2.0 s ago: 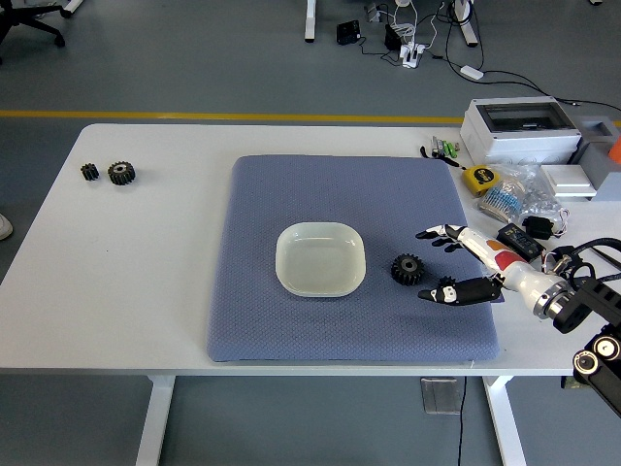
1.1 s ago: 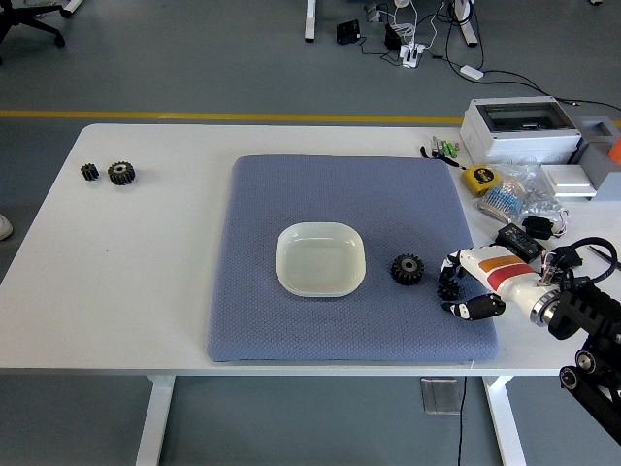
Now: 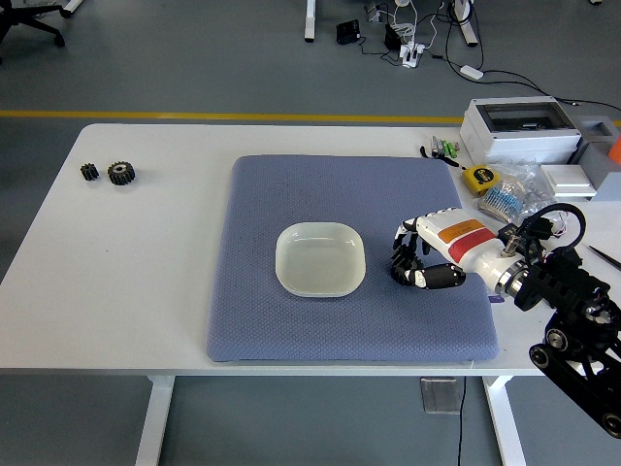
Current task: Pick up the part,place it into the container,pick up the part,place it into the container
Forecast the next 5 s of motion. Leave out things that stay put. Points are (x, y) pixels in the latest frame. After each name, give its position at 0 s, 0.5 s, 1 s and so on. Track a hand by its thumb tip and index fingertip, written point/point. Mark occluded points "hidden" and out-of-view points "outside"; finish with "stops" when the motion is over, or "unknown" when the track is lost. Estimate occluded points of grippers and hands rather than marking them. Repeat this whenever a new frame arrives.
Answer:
small black gear: (403, 263) (332, 249) (317, 265) (311, 278) (311, 278) (311, 278) (311, 278) (311, 278) (294, 275) (274, 271) (288, 270)
large black gear: (408, 269) (408, 269) (408, 269) (408, 269) (408, 269) (408, 269) (411, 271) (403, 264) (379, 244) (374, 231) (408, 236)
blue textured mat: (349, 258) (349, 258) (349, 258) (349, 258) (349, 258) (349, 258) (349, 258) (349, 258) (338, 258) (325, 257) (335, 254)
white square dish: (320, 259) (320, 259) (320, 259) (320, 259) (320, 259) (320, 259) (320, 259) (320, 259) (304, 257) (287, 253) (302, 250)
right robot hand: (406, 277)/(395, 249) (331, 261)/(324, 240) (331, 266)/(312, 224) (362, 272)/(342, 200) (404, 286)/(395, 229) (394, 292)/(392, 249) (401, 288)/(405, 257) (392, 283)/(395, 251) (368, 264)/(369, 230) (363, 251)/(364, 217) (398, 256)/(401, 223)

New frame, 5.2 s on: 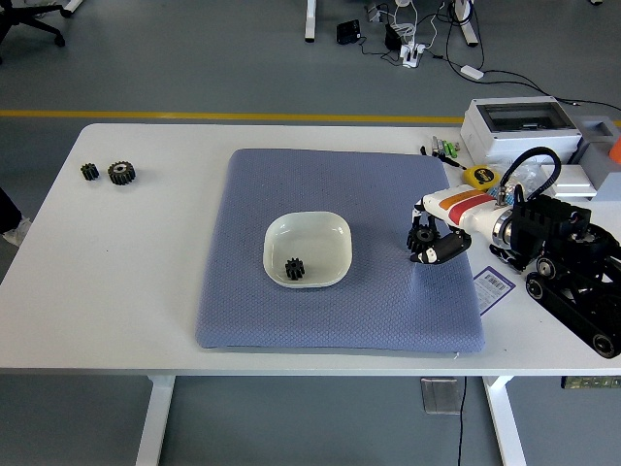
small black gear: (294, 269) (313, 274) stops
large black gear: (422, 239) (446, 256) (440, 254) (442, 277) (436, 277) (436, 276) (437, 278) (439, 280) (437, 278) (425, 269) (398, 252)
blue textured mat: (340, 252) (353, 255) stops
white square dish: (308, 249) (326, 254) stops
right robot hand: (411, 257)/(415, 225) (436, 274)/(441, 243) (426, 271)/(434, 241) (431, 292)/(437, 263) (426, 299)/(423, 254) (427, 295)/(422, 247) (429, 291)/(431, 257) (433, 290)/(437, 263) (430, 288)/(433, 261) (420, 281)/(422, 253) (397, 265)/(397, 235)
human hand on the left: outside outside (146, 44)/(160, 62) (319, 133)/(327, 160) (375, 177)/(380, 205) (365, 171)/(370, 202) (362, 169)/(366, 200) (363, 170)/(367, 201) (363, 170)/(367, 201) (357, 164)/(362, 193) (330, 141)/(335, 168)

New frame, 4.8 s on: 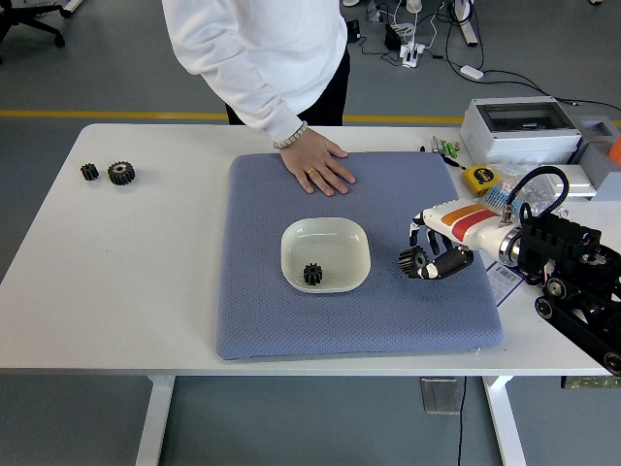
large black gear: (413, 261) (375, 238) (351, 239) (329, 265) (325, 271) stops
right robot hand: (412, 274)/(412, 245) (374, 252)/(374, 220) (349, 252)/(351, 223) (337, 251)/(331, 187) (357, 230)/(358, 155) (411, 178)/(431, 116) (478, 148)/(471, 160) (577, 177)/(531, 181) outside outside outside
human hand on the left: (347, 154)/(354, 182) (304, 120)/(307, 147) (191, 94)/(185, 108) (97, 64)/(93, 70) outside outside outside outside outside outside outside

